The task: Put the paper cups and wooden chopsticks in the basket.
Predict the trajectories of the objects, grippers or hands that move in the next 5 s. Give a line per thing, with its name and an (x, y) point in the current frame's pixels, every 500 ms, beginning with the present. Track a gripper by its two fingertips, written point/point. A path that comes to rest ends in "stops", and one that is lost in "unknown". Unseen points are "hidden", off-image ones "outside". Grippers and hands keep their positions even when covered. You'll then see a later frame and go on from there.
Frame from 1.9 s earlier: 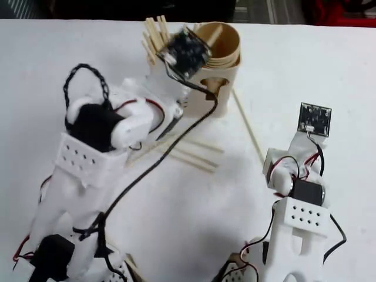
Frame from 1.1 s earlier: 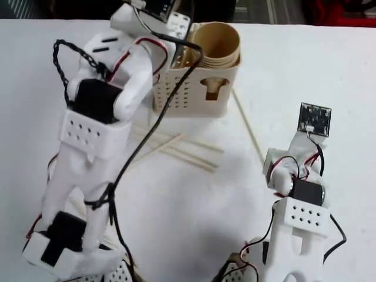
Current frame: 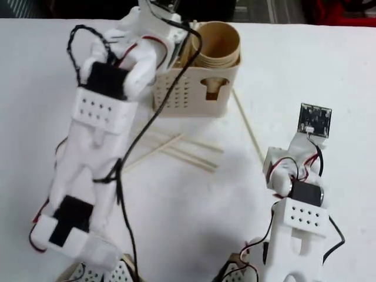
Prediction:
wooden chopstick: (142, 160) (142, 160) (142, 160) (142, 160) (142, 160) (144, 161) (146, 161) (150, 163) (154, 164) hidden hidden
wooden chopstick: (168, 153) (168, 153) (168, 153) (168, 153) (168, 154) (168, 156) (168, 158) (168, 160) (167, 157) (162, 131) (173, 78)
left gripper: (178, 36)/(187, 40) (152, 61)/(166, 67) (135, 99)/(151, 108) (139, 131)/(153, 145) (149, 146)/(160, 163) (155, 150)/(162, 163) (161, 153)/(165, 164) (162, 157)/(165, 164) (161, 155)/(162, 160) (156, 131)/(159, 135) (167, 78)/(172, 82)

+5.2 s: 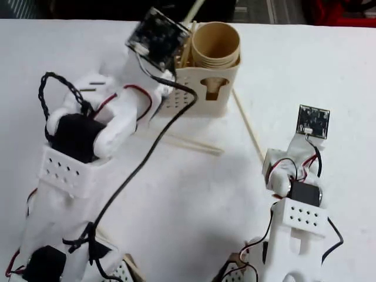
wooden chopstick: (170, 52) hidden hidden (183, 55) stops
left gripper: (169, 47)/(174, 51) (170, 14)/(176, 16) (186, 29)/(190, 32) (177, 44)/(189, 50) (176, 67)/(188, 77) (178, 111)/(185, 126) (183, 133)/(189, 152) (193, 135)/(197, 155) (193, 139)/(195, 153) (187, 141)/(188, 147) (182, 142)/(183, 147)

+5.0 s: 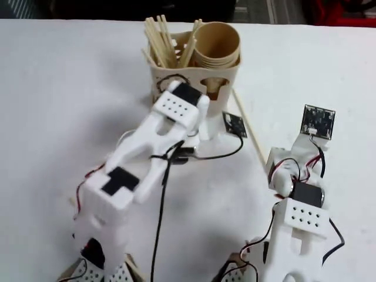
left gripper: (182, 142)/(183, 147) (187, 117)/(189, 121) (195, 53)/(199, 58) (183, 35)/(192, 40) (167, 30)/(180, 36) (131, 50)/(151, 53) (113, 86)/(135, 90) (124, 109)/(142, 116) (140, 113)/(156, 121) (138, 105)/(151, 111) (135, 103)/(146, 107)

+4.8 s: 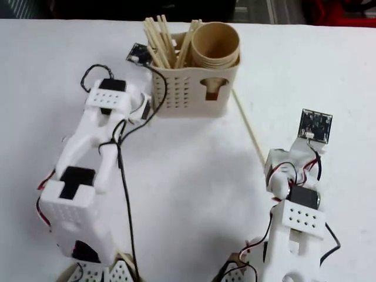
wooden chopstick: (153, 92) (153, 92) (153, 92) (153, 92) hidden hidden hidden (127, 133) (126, 136) stops
left gripper: (139, 106)/(149, 111) (129, 99)/(140, 100) (130, 119)/(143, 115) (141, 124)/(154, 120) (142, 120)/(154, 118) (135, 121)/(142, 120) (125, 137)/(130, 138) (122, 152)/(127, 154) (121, 147)/(145, 151) (118, 127)/(143, 129) (122, 117)/(139, 119)

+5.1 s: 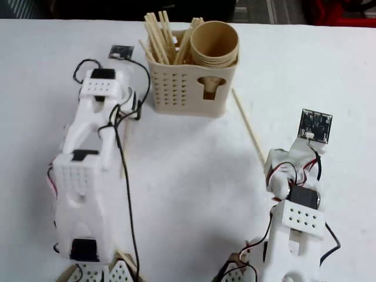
wooden chopstick: (126, 138) (123, 136) hidden (119, 46) (134, 42) (149, 38) (156, 38) stops
left gripper: (123, 117)/(139, 119) (124, 110)/(129, 110) (109, 78)/(115, 78) (113, 15)/(119, 16) (129, 14)/(139, 16) (146, 13)/(159, 16) (147, 26)/(164, 29) (123, 49)/(144, 53) (93, 117)/(116, 118) (66, 188)/(92, 183) (66, 203)/(109, 195)

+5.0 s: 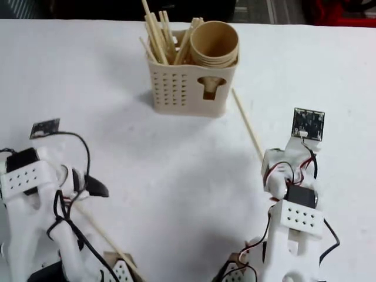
wooden chopstick: (108, 240) (108, 240) (105, 222) (101, 205) (99, 185) (105, 148) (121, 77) (138, 33) (151, 36) (155, 44) (159, 53)
left gripper: (66, 203)/(109, 195) (68, 207)/(108, 198) (76, 190)/(104, 184) (85, 173)/(101, 170) (91, 150)/(97, 150) (93, 101)/(99, 101) (109, 44)/(115, 44) (128, 8)/(134, 9) (135, 15)/(143, 17) (119, 41)/(131, 43) (102, 67)/(119, 69)
right gripper: (281, 169)/(287, 170) (281, 169)/(287, 170) (281, 169)/(287, 170) (281, 169)/(287, 170) (281, 169)/(287, 170) (281, 169)/(287, 170) (281, 169)/(287, 170) (281, 169)/(287, 170) (278, 167)/(284, 168) (271, 163)/(277, 163) (264, 160)/(271, 159)

